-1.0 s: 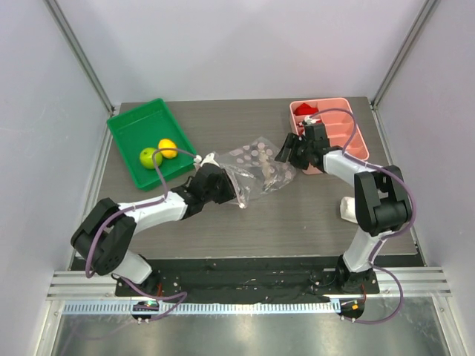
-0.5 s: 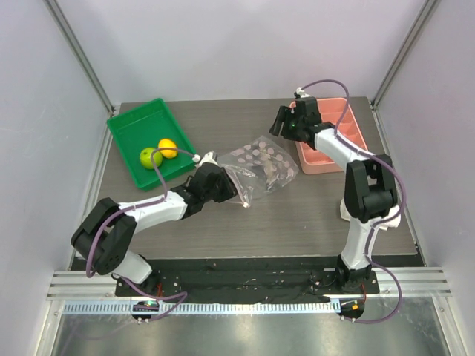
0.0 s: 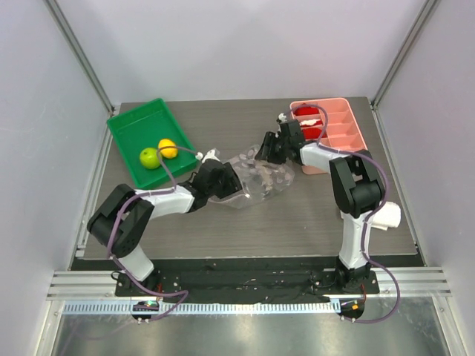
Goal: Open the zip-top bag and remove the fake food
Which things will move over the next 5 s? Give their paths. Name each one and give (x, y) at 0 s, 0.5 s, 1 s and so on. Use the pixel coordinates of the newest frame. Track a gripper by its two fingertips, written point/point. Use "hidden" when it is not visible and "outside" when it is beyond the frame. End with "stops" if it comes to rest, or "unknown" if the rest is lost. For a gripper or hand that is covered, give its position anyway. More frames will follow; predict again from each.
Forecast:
clear zip-top bag with pink dots: (255, 178) (255, 184) (256, 192) (258, 196) (259, 197) (258, 197) (262, 197) (263, 197) (264, 194) (259, 193) (249, 194)
gray fake fish: (262, 179) (261, 187) (262, 193) (264, 198) (261, 199) (259, 199) (260, 199) (260, 198) (252, 194) (237, 191) (216, 190)
robot's left gripper: (236, 188)/(245, 184) (243, 185)/(251, 182) (243, 196)/(249, 193) (244, 198)/(250, 195) (248, 199)/(255, 196) (253, 195)/(256, 194) (257, 198)/(262, 196) (261, 197)/(267, 195) (257, 197)/(258, 197) (241, 202)/(242, 202) (218, 202)/(220, 201)
robot's right gripper: (256, 159)/(266, 161) (257, 169)/(263, 172) (262, 177)/(268, 180) (275, 183)/(280, 184) (272, 194)/(274, 194) (269, 192)/(270, 192) (268, 191)/(269, 191) (266, 191)/(267, 192) (271, 190)/(272, 190) (282, 183)/(283, 183) (278, 177)/(278, 177)

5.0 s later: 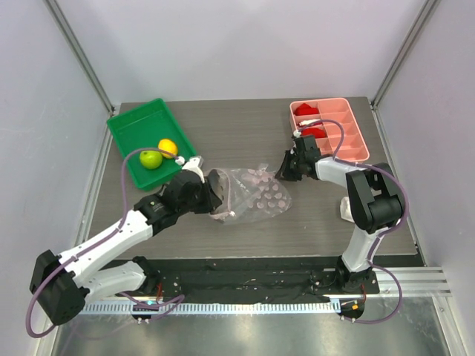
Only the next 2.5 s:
clear zip-top bag with pink dots: (249, 194) (242, 192) (245, 201) (247, 205) stops
gray fake fish: (216, 190) (192, 182) (178, 150) (160, 131) (161, 131) (168, 135)
robot's left gripper: (218, 202)/(220, 202) (196, 191)/(198, 190) (186, 151)/(188, 150) (164, 130)/(165, 129) (153, 135)/(164, 122) (161, 154)/(179, 139)
robot's right gripper: (278, 177)/(278, 177) (274, 176)/(275, 176) (275, 169)/(279, 170) (266, 163)/(281, 165) (268, 168)/(284, 170) (265, 179)/(288, 179)

